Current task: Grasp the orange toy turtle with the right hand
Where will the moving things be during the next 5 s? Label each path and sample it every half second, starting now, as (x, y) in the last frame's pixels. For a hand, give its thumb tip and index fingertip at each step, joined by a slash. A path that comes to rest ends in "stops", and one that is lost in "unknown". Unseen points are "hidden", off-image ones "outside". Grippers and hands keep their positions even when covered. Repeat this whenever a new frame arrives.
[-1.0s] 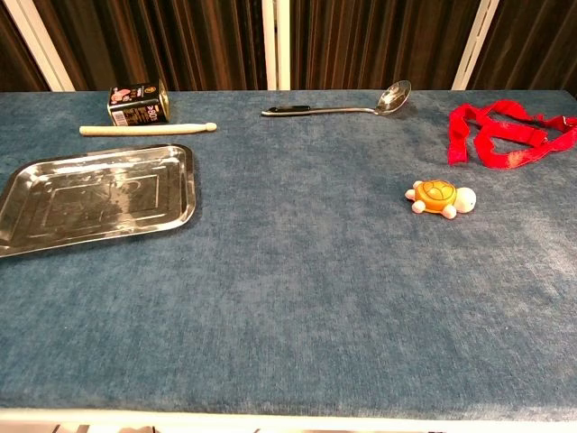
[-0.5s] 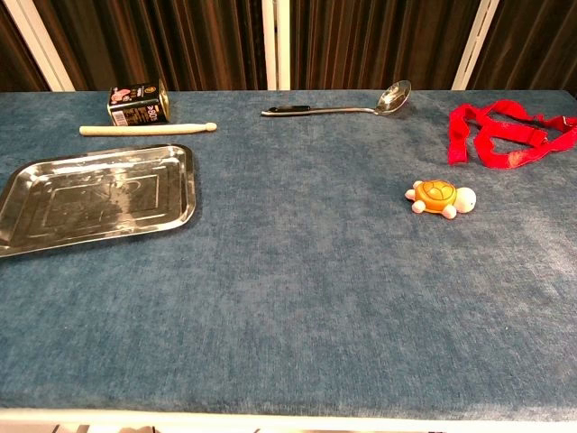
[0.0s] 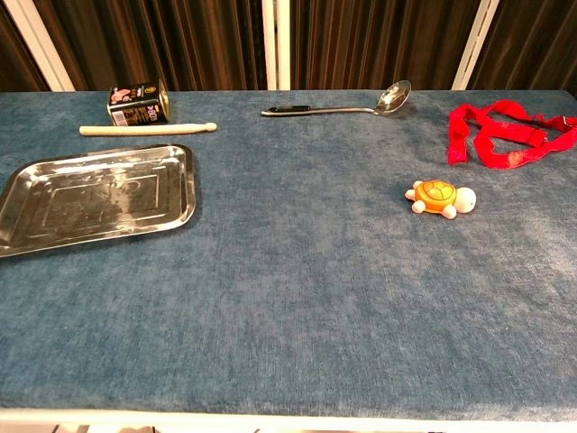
orange toy turtle: (440, 198) (440, 198) (440, 198) (439, 201) (444, 197) (462, 202) (457, 201) (454, 198) (463, 200) stops
right robot hand: outside (495, 198)/(448, 128) (460, 199)/(420, 150) (450, 207)/(431, 184) (458, 206)/(434, 177) (480, 219)/(442, 173) (463, 203)/(443, 185) (458, 199)/(441, 181) (474, 208)/(437, 164) (470, 201)/(451, 180) (470, 197)/(457, 185)

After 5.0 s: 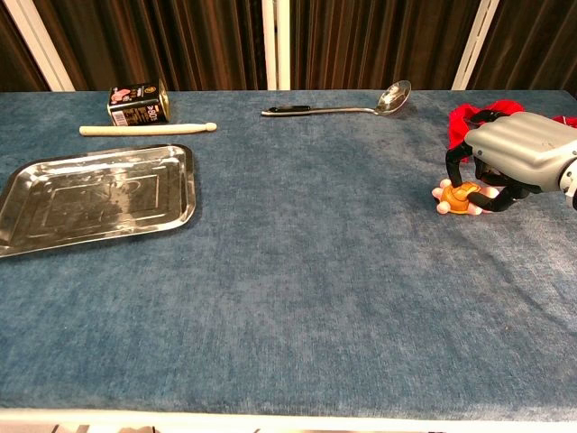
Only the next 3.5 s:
orange toy turtle: (464, 198) (465, 198) (465, 198) (476, 207) (477, 203) (479, 205) (479, 202) (474, 195)
right robot hand: (470, 197)/(457, 185) (484, 207)/(444, 156) (474, 202)/(444, 171) (473, 202)/(463, 193) (477, 199)/(461, 181) (486, 202)/(451, 160) (480, 198)/(468, 186) (476, 189)/(465, 179)

